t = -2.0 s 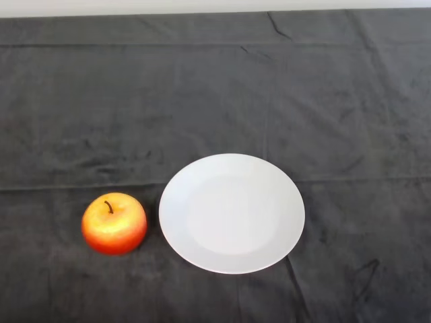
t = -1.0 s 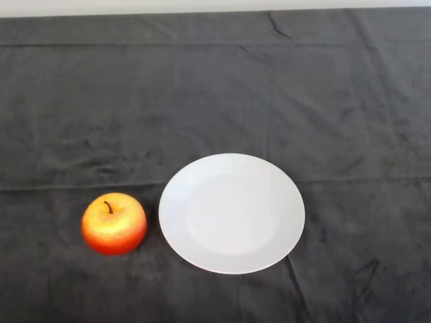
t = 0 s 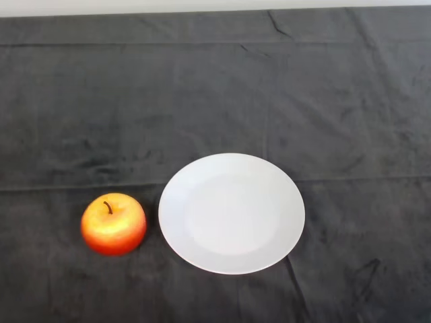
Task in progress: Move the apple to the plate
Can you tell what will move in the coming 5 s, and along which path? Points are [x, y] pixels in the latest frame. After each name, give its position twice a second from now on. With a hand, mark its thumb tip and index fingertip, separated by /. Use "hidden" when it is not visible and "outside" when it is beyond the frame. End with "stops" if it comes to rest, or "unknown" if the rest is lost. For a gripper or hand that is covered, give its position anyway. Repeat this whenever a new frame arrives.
red and yellow apple: [114, 224] [114, 224] [114, 224] [114, 224] [119, 224] [113, 225] [118, 196] [181, 181] [212, 193] [226, 217] [231, 224]
black robot hand: outside [24, 143]/[0, 27] [94, 185]/[5, 54] [150, 221]/[96, 89] [156, 269]/[133, 139] [142, 256]/[157, 201] [150, 229]/[159, 174] [209, 217]/[225, 159] [236, 233]/[260, 178] [246, 258]/[274, 206] [250, 266]/[282, 174]

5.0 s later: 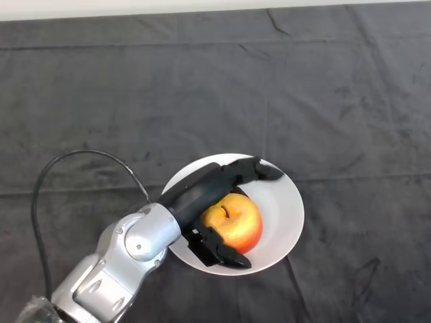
red and yellow apple: [231, 224] [222, 217] [166, 151] [63, 99] [20, 82] [129, 128] [196, 168] [213, 194] [218, 192] stops
black robot hand: [250, 266]/[282, 174] [239, 258]/[264, 139] [193, 186]/[187, 62] [102, 133]/[44, 0] [67, 108]/[0, 0] [166, 157]/[103, 36] [226, 201]/[205, 76] [239, 231]/[236, 105] [222, 236]/[222, 102] [140, 164]/[91, 18] [30, 107]/[0, 0]

